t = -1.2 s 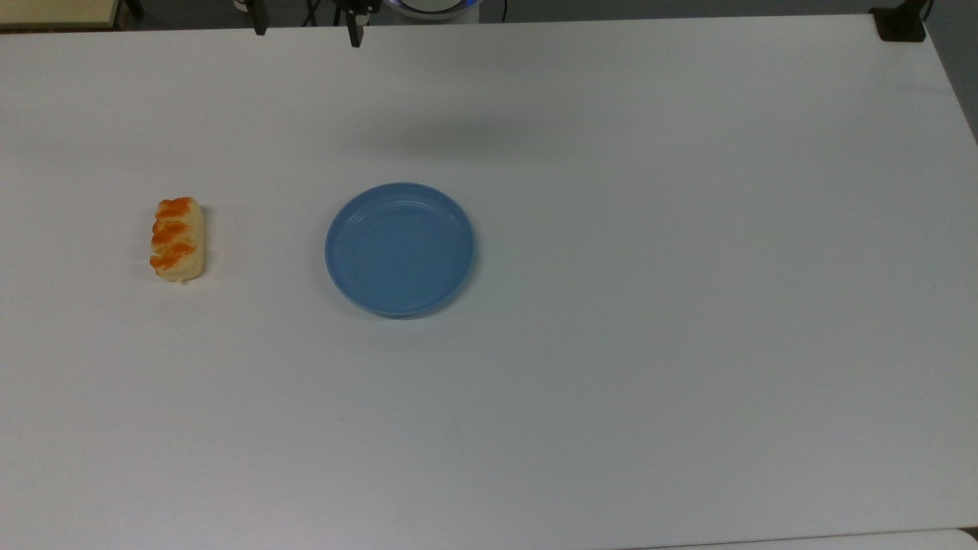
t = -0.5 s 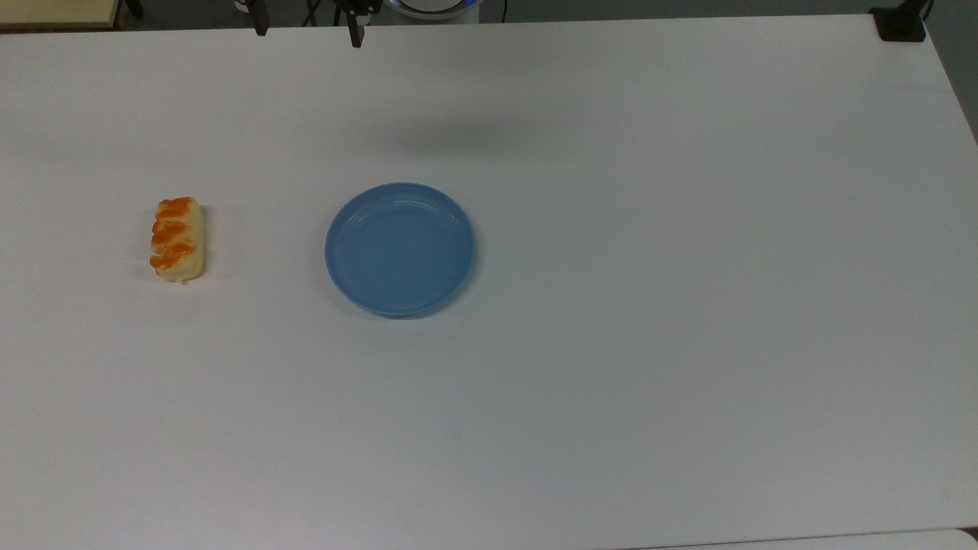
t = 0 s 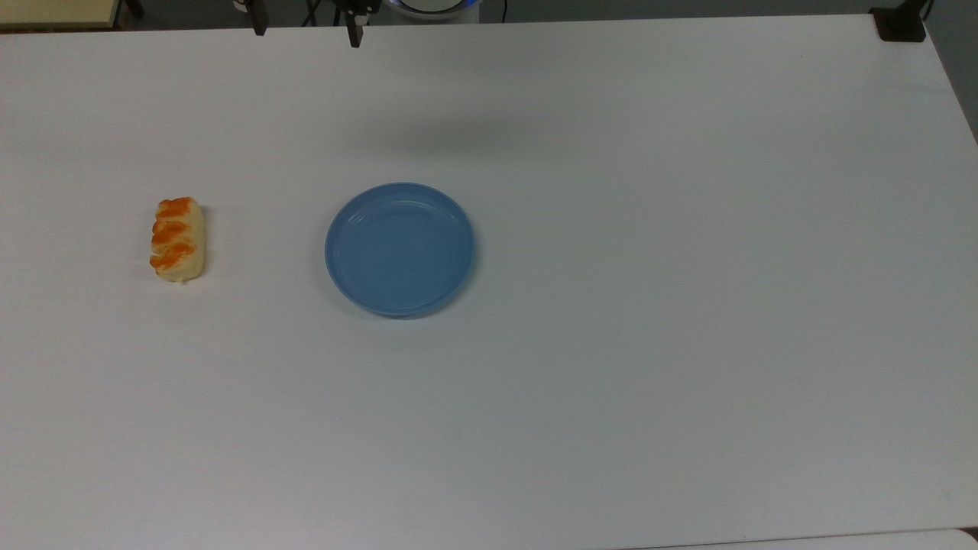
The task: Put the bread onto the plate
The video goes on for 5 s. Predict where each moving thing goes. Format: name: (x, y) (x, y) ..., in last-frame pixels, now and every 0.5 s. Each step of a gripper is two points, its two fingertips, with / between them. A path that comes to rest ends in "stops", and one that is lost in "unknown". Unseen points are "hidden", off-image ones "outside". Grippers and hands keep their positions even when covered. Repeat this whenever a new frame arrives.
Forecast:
toasted bread roll: (177, 240) (177, 240) (177, 240) (177, 240) (177, 240) (177, 240) (177, 240) (177, 240) (180, 240) (191, 232) (287, 181)
gripper: (268, 27)/(353, 36) (264, 26)/(348, 35) (263, 26)/(348, 35) (263, 26)/(348, 35) (221, 20)/(307, 31) (93, 27)/(181, 35) (91, 167)/(166, 176) (118, 209)/(184, 217) (158, 234)/(216, 240) (179, 225)/(217, 227) (279, 154)/(320, 156)

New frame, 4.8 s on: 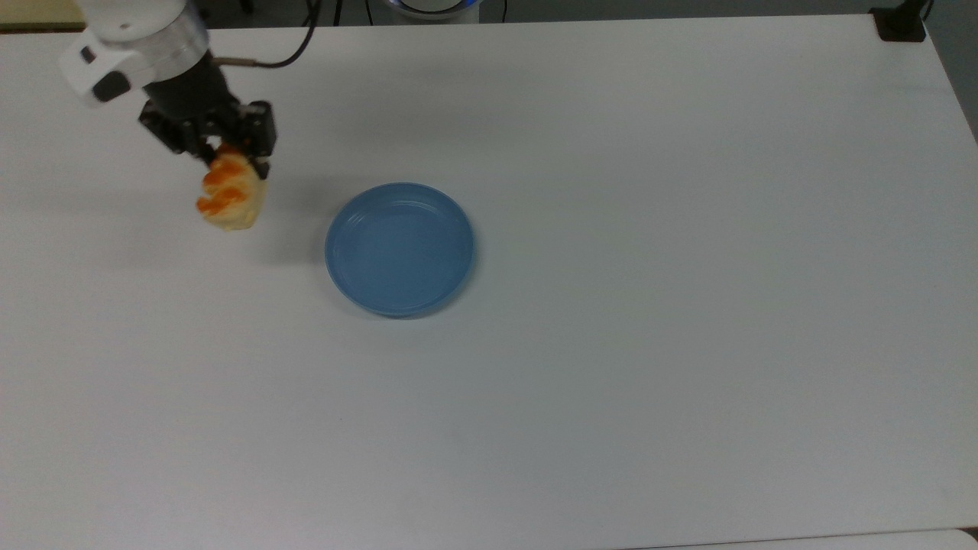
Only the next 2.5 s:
toasted bread roll: (231, 186) (356, 179) (378, 226) (383, 250) stops
gripper: (223, 175)/(264, 175) (347, 157)/(389, 161) (363, 211)/(401, 217) (357, 236)/(414, 248) (319, 193)/(387, 212) (269, 41)/(345, 68)

